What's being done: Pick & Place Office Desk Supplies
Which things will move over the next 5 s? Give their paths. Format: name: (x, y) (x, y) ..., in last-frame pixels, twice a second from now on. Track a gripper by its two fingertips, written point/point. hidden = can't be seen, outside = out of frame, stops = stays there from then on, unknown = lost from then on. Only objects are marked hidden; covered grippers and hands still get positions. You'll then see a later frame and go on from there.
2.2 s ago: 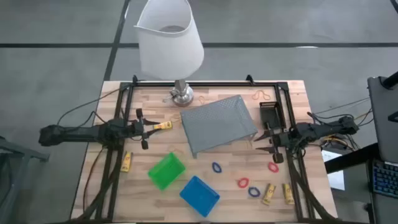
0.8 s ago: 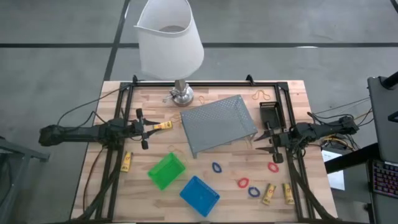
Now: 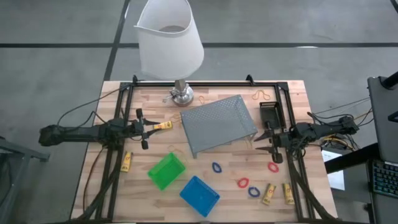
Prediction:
robot's right gripper: (255, 149)/(253, 142) (255, 148)/(253, 142) (259, 140)/(257, 134) (266, 119)/(268, 112) (263, 117)/(264, 110) (258, 104)/(261, 99) (257, 107)/(260, 102) (257, 105)/(260, 100) (257, 100)/(260, 97) (255, 95)/(259, 93) (251, 87)/(256, 85)

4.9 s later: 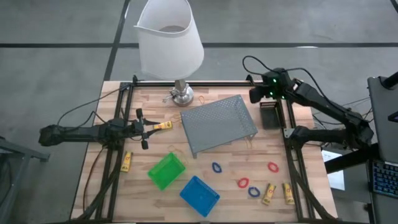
yellow rubber band: hidden (261, 95) (261, 95) (261, 95) (261, 95) (261, 95) (261, 95) (262, 95) (263, 95) (265, 97) (267, 101)
robot's right gripper: (251, 89)/(256, 88) (254, 91)/(259, 90) (255, 91)/(260, 91) (253, 94)/(258, 93) (252, 97)/(256, 96) (250, 99)/(254, 98) (251, 99)/(254, 98) (252, 98)/(252, 98) (253, 94)/(253, 94) (257, 85)/(257, 85) (267, 86)/(267, 86)

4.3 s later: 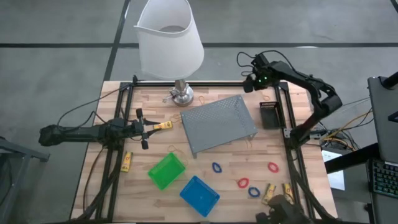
yellow rubber band: (264, 95) (266, 100) (268, 104) hidden hidden hidden hidden hidden hidden hidden hidden
robot's right gripper: (255, 88)/(255, 88) (262, 82)/(262, 82) (274, 91)/(274, 91) (275, 102)/(275, 102) (275, 117)/(275, 117) (271, 119)/(271, 119) (271, 121)/(271, 121) (268, 120)/(268, 120) (269, 121)/(270, 121) stops

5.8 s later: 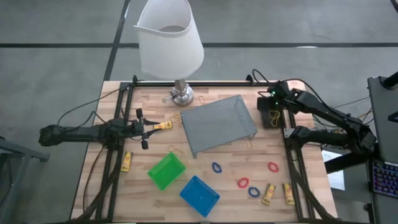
robot's right gripper: (266, 102)/(269, 101) (257, 96)/(260, 96) (249, 94)/(251, 94) (243, 91)/(246, 91) (243, 95)/(245, 96) (243, 102)/(245, 103) (242, 105)/(244, 105) (242, 105)/(243, 106) (243, 106)/(243, 106) (243, 105)/(243, 105) (247, 102)/(247, 102)

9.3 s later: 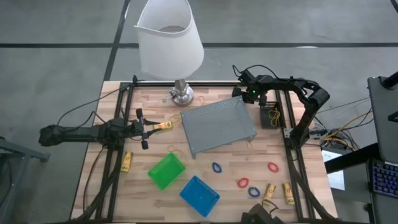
yellow rubber band: hidden hidden (251, 92) (260, 93) (267, 102) (275, 111) (270, 119) (267, 120) stops
robot's right gripper: (243, 103)/(243, 103) (245, 97)/(245, 97) (251, 85)/(251, 85) (263, 84)/(263, 84) (274, 90)/(274, 90) (279, 101)/(279, 101) (274, 113)/(274, 113) (272, 117)/(272, 117) stops

